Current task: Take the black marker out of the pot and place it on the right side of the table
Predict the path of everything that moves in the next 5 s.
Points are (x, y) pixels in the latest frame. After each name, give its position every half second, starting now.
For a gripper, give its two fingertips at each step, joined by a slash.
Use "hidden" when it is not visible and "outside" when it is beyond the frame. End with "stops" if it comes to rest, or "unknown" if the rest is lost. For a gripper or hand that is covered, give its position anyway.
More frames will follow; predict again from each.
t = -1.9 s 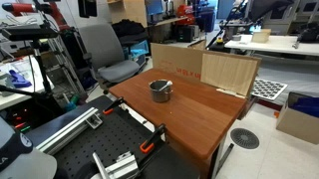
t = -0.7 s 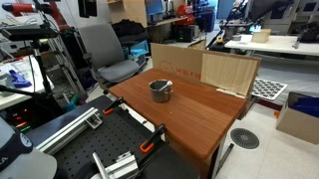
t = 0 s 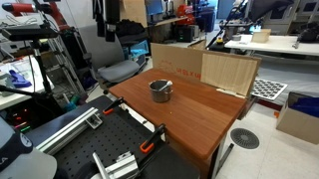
black and white marker: (162, 89) (162, 89) (162, 89) (162, 89) (162, 89) (162, 89) (162, 89) (162, 89) (162, 87) (161, 85) (160, 81)
gripper: (110, 41)/(102, 37) (130, 59)/(122, 51) (143, 69)/(135, 58) (152, 75)/(145, 64) (158, 82)/(152, 71) (163, 85)/(157, 74) (166, 86)/(160, 75) (166, 86)/(162, 78) (166, 83)/(165, 80) (166, 83)/(165, 80) (167, 77)/(166, 74)

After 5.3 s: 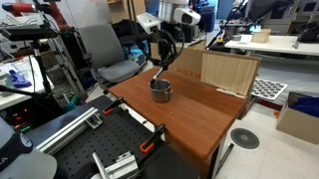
black and white marker: (159, 73) (159, 70) (160, 70) (167, 75) (175, 82) (182, 89) (188, 96) (192, 102) (193, 104) stops
gripper: (165, 70)/(163, 68) (168, 67)/(166, 64) (172, 65)/(170, 62) (177, 74)/(174, 71) (187, 79)/(185, 76) (192, 89)/(190, 86) (198, 95)/(196, 92) (200, 102)/(198, 100) (203, 106)/(200, 101) (210, 105)/(203, 94) (212, 102)/(203, 90)

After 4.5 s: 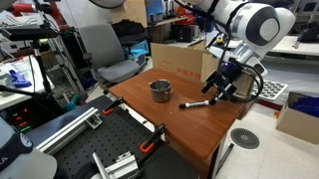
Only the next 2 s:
gripper: (210, 105)/(203, 94) (213, 101)/(204, 90) (218, 80)/(206, 68) (215, 56)/(201, 45) (203, 57)/(190, 46)

